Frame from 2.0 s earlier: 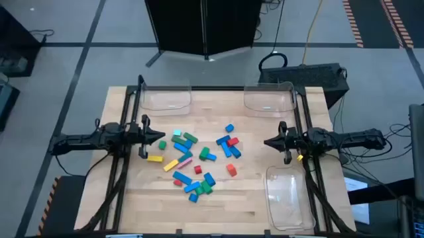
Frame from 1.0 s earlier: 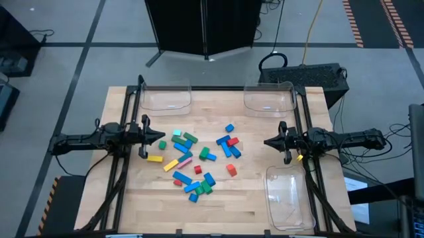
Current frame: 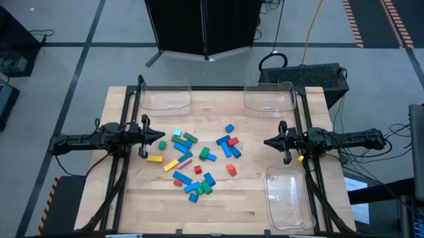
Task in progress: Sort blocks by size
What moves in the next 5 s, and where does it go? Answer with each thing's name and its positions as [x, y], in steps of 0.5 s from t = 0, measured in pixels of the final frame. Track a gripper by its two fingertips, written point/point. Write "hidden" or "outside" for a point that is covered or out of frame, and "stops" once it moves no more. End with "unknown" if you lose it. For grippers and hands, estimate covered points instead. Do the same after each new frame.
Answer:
robot's left gripper: [165, 134]/[165, 134] [165, 134]/[165, 134] [163, 128]/[163, 128] [167, 119]/[167, 119] [172, 117]/[172, 117] [172, 120]/[172, 120] [178, 123]/[178, 123] [183, 121]/[183, 124] [179, 123]/[182, 129] [174, 125]/[177, 131] [171, 130]/[175, 136]
robot's right gripper: [264, 142]/[264, 142] [264, 142]/[264, 142] [270, 127]/[270, 127] [276, 113]/[276, 113] [272, 120]/[273, 116] [272, 111]/[274, 108] [262, 115]/[265, 112] [262, 112]/[264, 108] [260, 105]/[264, 101] [252, 108]/[256, 101] [246, 122]/[249, 115]

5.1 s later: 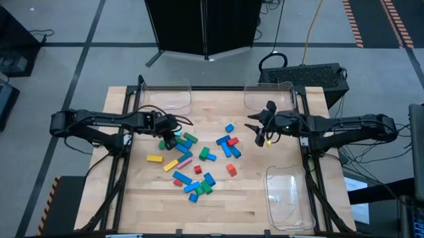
robot's left gripper: [172, 129]/[175, 135] [174, 125]/[176, 131] [175, 126]/[178, 134] [175, 121]/[178, 134] [176, 123]/[178, 135] [176, 125]/[178, 136] [177, 124]/[179, 136] [177, 126]/[179, 136] [178, 129]/[179, 135] [178, 125]/[180, 131] [174, 105]/[178, 111]
robot's right gripper: [244, 124]/[247, 118] [238, 131]/[240, 124] [234, 127]/[236, 121] [235, 128]/[237, 122] stops

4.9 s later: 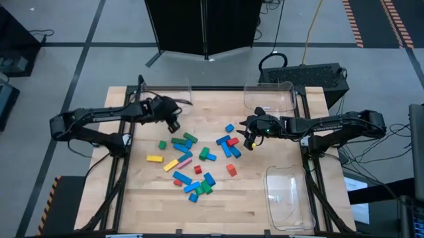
robot's left gripper: [174, 109]/[177, 115] [171, 94]/[176, 99] [160, 87]/[166, 90] [160, 94]/[166, 96] [159, 97]/[164, 100] [159, 96]/[165, 99] [162, 97]/[168, 100] [159, 97]/[168, 101] [159, 93]/[168, 97] [162, 95]/[170, 101] [163, 115]/[170, 123]

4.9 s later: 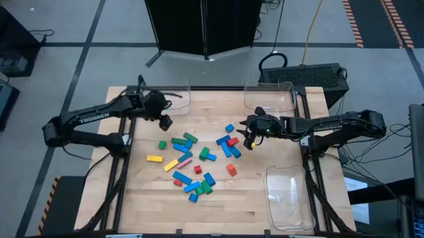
robot's left gripper: [162, 112]/[170, 120] [157, 126]/[165, 133] [155, 135]/[164, 142] [158, 138]/[167, 144] [158, 139]/[167, 144] [160, 140]/[168, 145] [162, 142]/[166, 145] [162, 142]/[166, 145] [166, 138]/[170, 142] [171, 124]/[175, 128] [170, 108]/[174, 112]

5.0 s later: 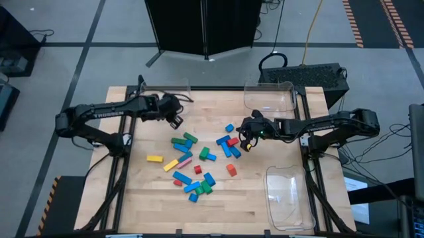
robot's left gripper: [170, 108]/[174, 112] [166, 94]/[171, 97] [167, 88]/[172, 91] [170, 91]/[174, 93] [172, 95]/[177, 98] [172, 95]/[178, 99] [171, 90]/[180, 97] [180, 92]/[187, 101] [193, 108]/[196, 119] [193, 113]/[196, 124] [193, 113]/[196, 124]
robot's right gripper: [236, 129]/[236, 129] [236, 129]/[236, 129] [236, 129]/[236, 129] [236, 129]/[236, 129] [236, 129]/[236, 129] [237, 130]/[237, 130] [237, 131]/[238, 128] [230, 128]/[233, 121] [228, 129]/[233, 122] [228, 129]/[233, 123] [228, 131]/[231, 127]

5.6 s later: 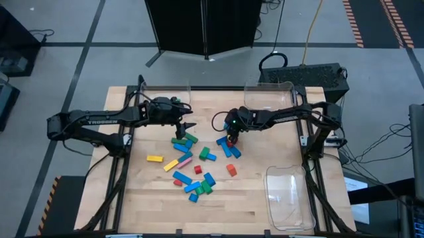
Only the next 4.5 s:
blue cube: [228, 126] [227, 126] [227, 126] [201, 104] [195, 98] stops
robot's left gripper: [193, 112]/[196, 123] [193, 113]/[196, 124] [193, 113]/[196, 124] [193, 113]/[196, 124] [192, 112]/[195, 123] [185, 112]/[190, 123] [191, 130]/[193, 142] [196, 150]/[196, 161] [197, 161]/[192, 173] [200, 161]/[193, 171]
robot's right gripper: [226, 131]/[231, 122] [224, 131]/[230, 120] [226, 128]/[229, 122] [227, 130]/[228, 126] [217, 126]/[218, 123] [216, 125]/[217, 121] [230, 135]/[231, 131] [235, 136]/[236, 133] [237, 138]/[238, 134] [237, 140]/[238, 136]

